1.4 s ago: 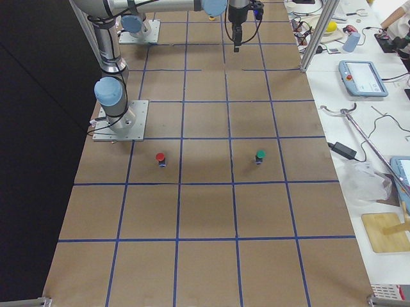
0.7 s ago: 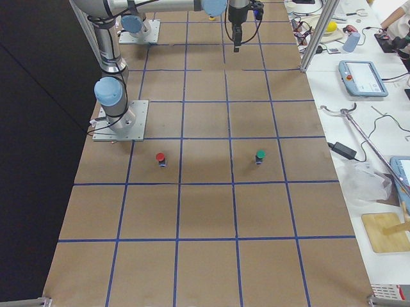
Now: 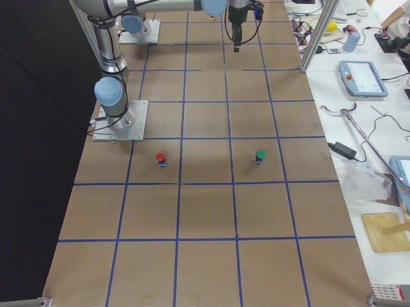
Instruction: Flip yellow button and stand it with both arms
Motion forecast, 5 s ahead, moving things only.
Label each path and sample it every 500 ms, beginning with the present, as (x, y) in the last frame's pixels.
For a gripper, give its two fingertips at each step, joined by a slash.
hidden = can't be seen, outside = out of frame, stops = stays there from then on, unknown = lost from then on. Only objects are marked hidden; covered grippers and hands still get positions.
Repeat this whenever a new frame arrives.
robot's left gripper: outside outside outside outside outside outside outside outside/(219, 2) (211, 3)/(215, 10) stops

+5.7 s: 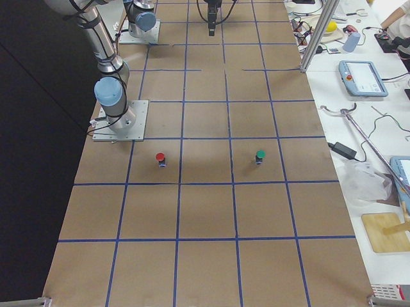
robot's left gripper: (212, 8)/(216, 13) (213, 9)/(215, 12) (215, 6)/(217, 9) outside/(223, 0) outside outside outside stops
robot's right gripper: (213, 24)/(212, 36) (216, 27)/(215, 40) (229, 37)/(229, 50) (235, 43)/(236, 56) (235, 41)/(235, 54) (225, 27)/(223, 43) (229, 3)/(221, 23) outside/(225, 13) outside/(223, 6) outside/(225, 5) outside/(227, 6)

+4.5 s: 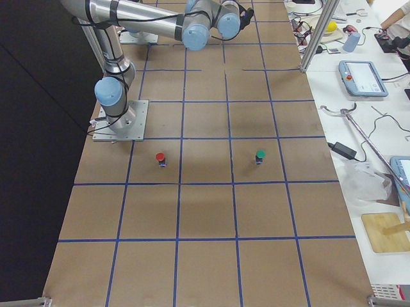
yellow push button: hidden hidden hidden hidden hidden (228, 31) (226, 51) (222, 81) (214, 111) (205, 141) (205, 154)
robot's right gripper: outside/(224, 5) outside/(227, 7) outside/(228, 4) outside/(229, 1) outside/(230, 0) (237, 3)/(232, 11) (234, 41)/(230, 49) (230, 75)/(227, 82) (221, 105)/(222, 113) (207, 136)/(209, 143) (207, 147)/(209, 154)

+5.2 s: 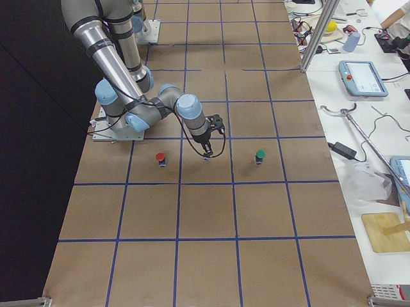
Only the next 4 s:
robot's right gripper: (207, 147)/(210, 154) (209, 150)/(212, 157) (208, 149)/(213, 160) (211, 141)/(218, 158) (215, 114)/(222, 133) (223, 66)/(230, 83) (220, 42)/(224, 55) stops

